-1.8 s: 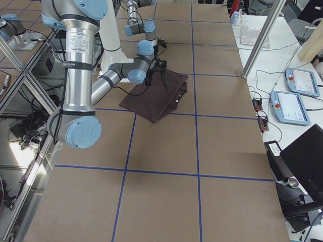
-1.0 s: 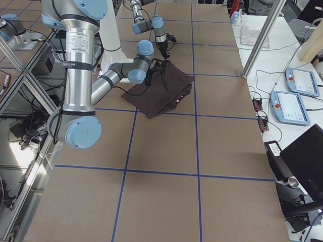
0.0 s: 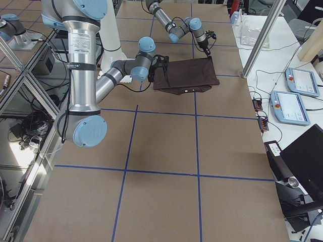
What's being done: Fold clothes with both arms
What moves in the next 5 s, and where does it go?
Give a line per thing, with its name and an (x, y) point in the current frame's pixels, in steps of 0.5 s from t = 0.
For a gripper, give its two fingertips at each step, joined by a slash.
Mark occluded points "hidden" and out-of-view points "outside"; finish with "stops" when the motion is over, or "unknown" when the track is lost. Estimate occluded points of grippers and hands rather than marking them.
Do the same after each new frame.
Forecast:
robot's left gripper: (209, 58)/(209, 58) (214, 60)/(215, 62) (213, 56)/(216, 61) (205, 47)/(207, 53) (197, 42)/(198, 47) (195, 42)/(196, 48) stops
robot's right gripper: (155, 68)/(153, 81) (157, 67)/(155, 80) (160, 70)/(158, 82) (168, 73)/(166, 83) (167, 76)/(166, 84) (163, 80)/(163, 87) (162, 82)/(163, 88) (162, 83)/(163, 89) (163, 84)/(164, 90) (165, 85)/(165, 92) (166, 92)/(167, 99)

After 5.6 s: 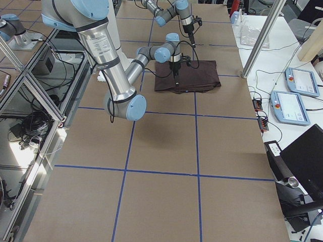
robot's left gripper: (193, 43)/(194, 48) (192, 41)/(194, 45) (192, 37)/(192, 40) (190, 34)/(191, 38) (190, 34)/(190, 37) (190, 34)/(190, 38) (182, 37)/(183, 40) (162, 49)/(166, 53) (154, 57)/(158, 62) (154, 60)/(158, 65) (155, 60)/(159, 65)
robot's right gripper: (176, 79)/(177, 86) (181, 80)/(182, 87) (183, 83)/(186, 89) (185, 85)/(188, 91) (188, 87)/(191, 93) (196, 96)/(200, 103) (198, 85)/(201, 93) (186, 75)/(188, 84) (180, 72)/(180, 82) stops

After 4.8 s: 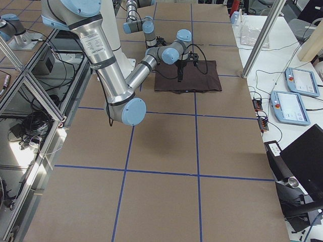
robot's right gripper: (179, 72)/(179, 81) (179, 72)/(179, 82) (179, 72)/(179, 82) (179, 72)/(179, 81) (178, 72)/(179, 81) (179, 72)/(179, 81) (174, 70)/(171, 79) (167, 72)/(161, 80) (164, 77)/(156, 84) (163, 82)/(156, 88) (163, 84)/(155, 90)

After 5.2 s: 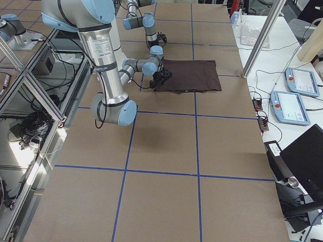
robot's left gripper: (158, 61)/(158, 61) (158, 61)/(158, 61) (158, 61)/(158, 61) (158, 60)/(158, 61) (158, 60)/(158, 61) (158, 60)/(158, 60) (158, 60)/(158, 60) (157, 58)/(157, 58) (148, 56)/(148, 56) (150, 54)/(150, 54) (161, 50)/(161, 50)
robot's right gripper: (162, 84)/(155, 91) (161, 85)/(154, 91) (161, 85)/(154, 91) (161, 85)/(154, 91) (161, 85)/(155, 90) (161, 86)/(158, 88) (160, 85)/(160, 85) (160, 82)/(159, 82) (154, 76)/(153, 76) (159, 73)/(159, 74) (174, 70)/(174, 71)

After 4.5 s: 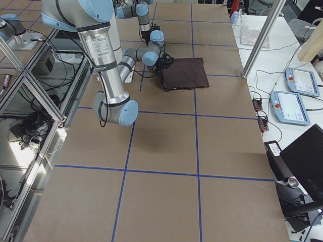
dark brown shirt: (182, 74) (184, 73) (186, 72) (189, 72) (192, 73) (198, 75) (200, 76) stops
robot's left gripper: (150, 54)/(150, 54) (161, 50)/(161, 50) (172, 51)/(172, 52) (182, 50)/(182, 50) (190, 52)/(190, 53) (208, 48)/(210, 50) (211, 41)/(215, 46) (207, 29)/(209, 34) (207, 1)/(204, 8) outside outside
robot's right gripper: (160, 73)/(159, 74) (174, 70)/(174, 71) (187, 71)/(186, 71) (192, 69)/(192, 69) (199, 71)/(198, 71) (214, 75)/(212, 76) (224, 76)/(217, 82) (231, 88)/(226, 98) (221, 115)/(222, 128) (193, 147)/(197, 165) (180, 147)/(184, 165)

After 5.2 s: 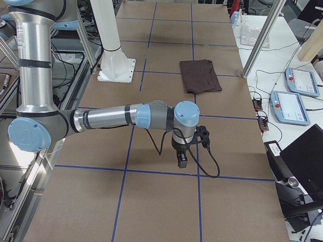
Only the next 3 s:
robot's right gripper: (177, 147)/(181, 165) (171, 147)/(173, 166) (170, 149)/(172, 167) (168, 151)/(168, 170) (174, 150)/(173, 168) stops

